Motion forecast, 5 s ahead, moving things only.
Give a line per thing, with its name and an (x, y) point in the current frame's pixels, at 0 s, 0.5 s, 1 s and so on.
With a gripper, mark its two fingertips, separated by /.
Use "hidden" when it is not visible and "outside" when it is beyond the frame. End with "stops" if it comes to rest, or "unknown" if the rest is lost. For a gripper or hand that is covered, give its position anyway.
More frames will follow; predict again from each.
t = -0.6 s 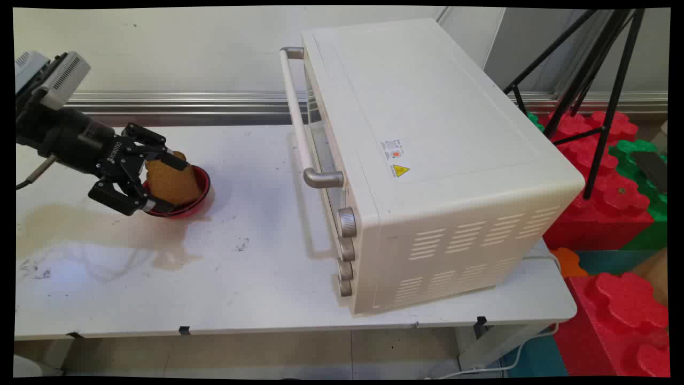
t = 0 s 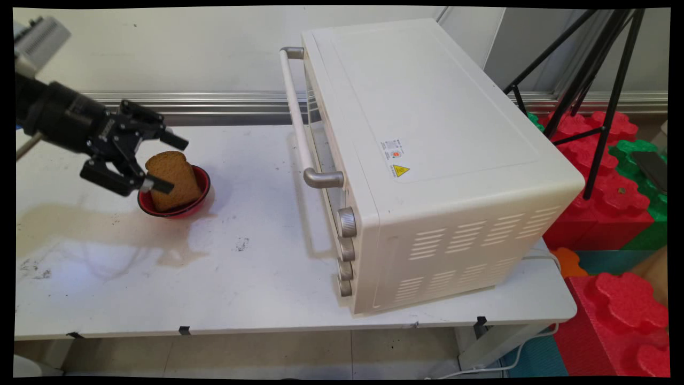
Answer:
black two-finger gripper: (186, 145)/(172, 188) (207, 111)/(197, 152) (228, 76)/(223, 116) (250, 62)/(249, 101) (273, 62)/(275, 100) (295, 66)/(298, 99) (305, 85)/(304, 99) (308, 98)/(304, 104) (311, 103)/(308, 110) (307, 110)/(304, 116) (294, 121)/(291, 127)

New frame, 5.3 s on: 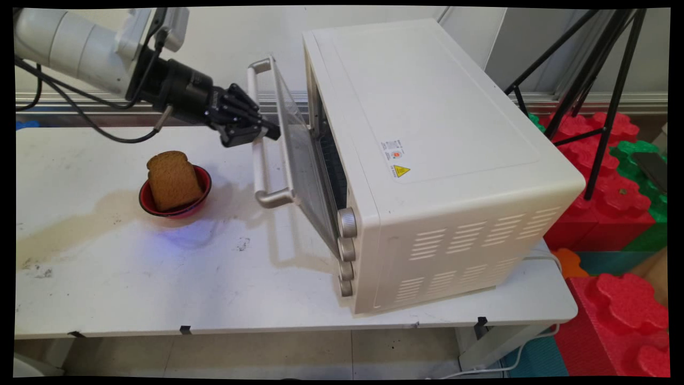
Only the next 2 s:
glass oven door with handle: (298, 157) (283, 164) (274, 172) (267, 180) (263, 187)
black two-finger gripper: (279, 130)/(276, 136) (251, 143)/(249, 150) (233, 154)/(231, 161) (220, 164)/(217, 171) (213, 173)/(210, 180)

